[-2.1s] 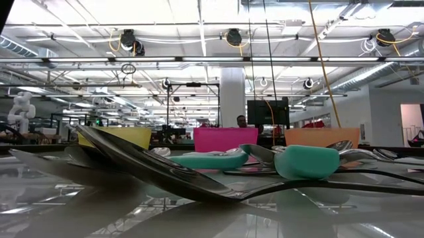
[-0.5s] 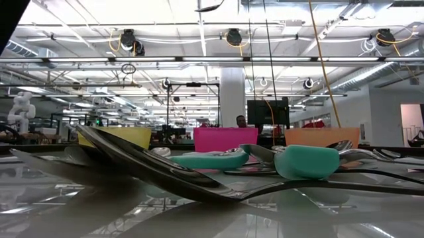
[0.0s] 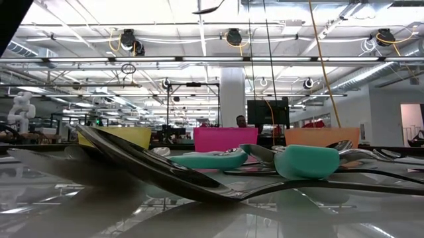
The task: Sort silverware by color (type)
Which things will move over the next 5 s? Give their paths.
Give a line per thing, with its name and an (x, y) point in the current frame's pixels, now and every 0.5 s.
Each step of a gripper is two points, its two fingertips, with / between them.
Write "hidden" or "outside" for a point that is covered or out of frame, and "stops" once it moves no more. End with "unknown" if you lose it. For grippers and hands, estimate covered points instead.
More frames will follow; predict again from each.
teal-handled spoon: (226, 1) (227, 2) (228, 2) (228, 3) (228, 3) (225, 5) (202, 24) (180, 47) (160, 64) (146, 69) (149, 67)
robot's left gripper: outside outside outside outside (248, 2)/(249, 2) (244, 8)/(244, 7) (212, 30)/(212, 30) (192, 54)/(193, 54) (165, 71)/(167, 71) (156, 74)/(157, 73) (159, 71)/(161, 70)
robot's right gripper: outside outside outside outside outside outside outside outside outside outside outside/(290, 0)

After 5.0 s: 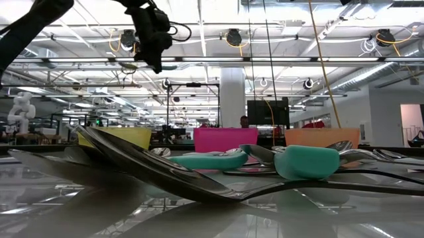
teal-handled spoon: (149, 67) (154, 42) (144, 15) (132, 56) (127, 81) (125, 100) (126, 110) (124, 123) hidden hidden hidden
robot's left gripper: (159, 71)/(161, 70) (168, 48)/(170, 46) (155, 25)/(157, 24) (146, 66)/(148, 66) (139, 90)/(140, 90) (134, 105)/(135, 104) (137, 119)/(138, 119) (132, 125)/(133, 125) (129, 132)/(130, 131) (122, 140)/(123, 140) (121, 140)/(123, 140)

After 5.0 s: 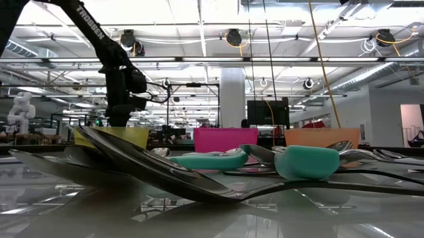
robot's left gripper: (121, 140)/(123, 140) (131, 121)/(133, 121) (148, 108)/(149, 106) (170, 89)/(174, 83) (161, 59)/(167, 48) (160, 61)/(163, 52) (160, 61)/(163, 52) (149, 53)/(153, 41) (137, 55)/(139, 43) stops
robot's right gripper: outside outside outside/(294, 2) (322, 13)/(329, 25) (351, 42)/(353, 51) (380, 73)/(396, 81) (337, 60)/(354, 72) (281, 76)/(306, 89) (273, 124)/(302, 137) (266, 142)/(296, 153) (263, 168)/(293, 178)

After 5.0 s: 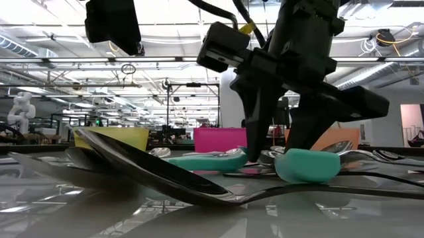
teal-handled spoon: (298, 164) (341, 167) (338, 138) (343, 94) (352, 49) (359, 24) (364, 8) hidden hidden hidden hidden
spoon with teal and white patterned handle: (262, 157) (272, 159) (272, 149) (288, 128) (297, 112) (307, 98) (321, 84) (346, 73) (364, 63) (347, 63) (344, 52)
silver spoon: (351, 157) (344, 160) (339, 158) (353, 149) (365, 140) (368, 143) (366, 151) (358, 161) stops
robot's left gripper: (135, 56)/(136, 44) (135, 56)/(136, 44) (134, 56)/(136, 44) (135, 56)/(136, 44) (135, 56)/(136, 44) (134, 55)/(136, 44) (134, 55)/(136, 44) (135, 55)/(137, 44) (138, 56)/(141, 45) (146, 59)/(150, 50) (148, 60)/(152, 51)
robot's right gripper: (263, 168)/(293, 178) (286, 177)/(289, 178) (285, 149)/(286, 149) (313, 109)/(313, 109) (342, 81)/(342, 81) (341, 57)/(341, 57) (366, 34)/(366, 34) outside (353, 13)/(353, 13) outside (342, 37)/(342, 37)

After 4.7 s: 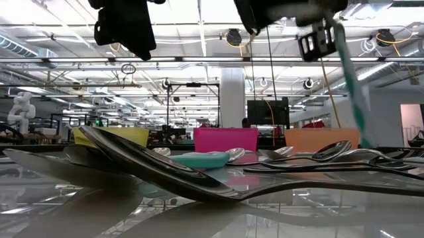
spoon with teal and white patterned handle: (340, 63) (346, 45) (352, 27) (340, 122) (303, 146) (288, 156) stops
robot's left gripper: (148, 60)/(152, 51) (149, 60)/(152, 50) (205, 10)/outside outside outside outside outside outside outside outside outside
robot's right gripper: (341, 14)/(341, 14) (351, 20)/(351, 20) outside outside outside outside outside outside stops

